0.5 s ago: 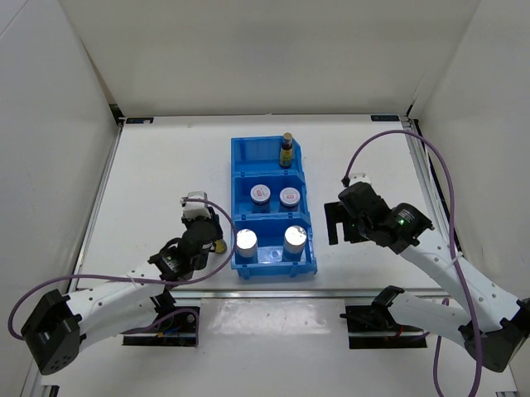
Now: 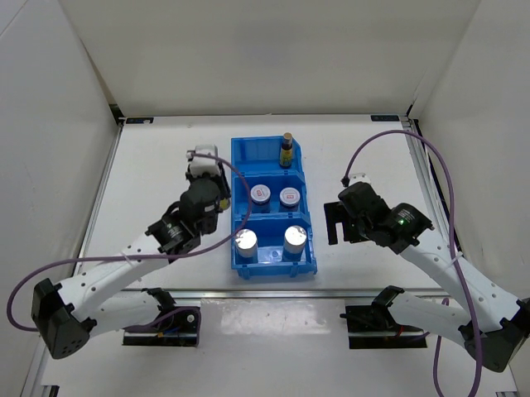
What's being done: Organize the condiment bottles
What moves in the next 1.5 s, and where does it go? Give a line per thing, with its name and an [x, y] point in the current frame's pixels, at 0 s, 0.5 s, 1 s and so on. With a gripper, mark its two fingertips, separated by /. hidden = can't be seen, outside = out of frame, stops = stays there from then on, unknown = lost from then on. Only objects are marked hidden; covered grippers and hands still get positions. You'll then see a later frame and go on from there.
yellow-labeled condiment bottle: [221, 196] [243, 161] [250, 157] [250, 156]
robot's left gripper: [212, 169]/[223, 168] [243, 117]/[252, 118] [249, 139]/[257, 140] [241, 132]/[265, 134]

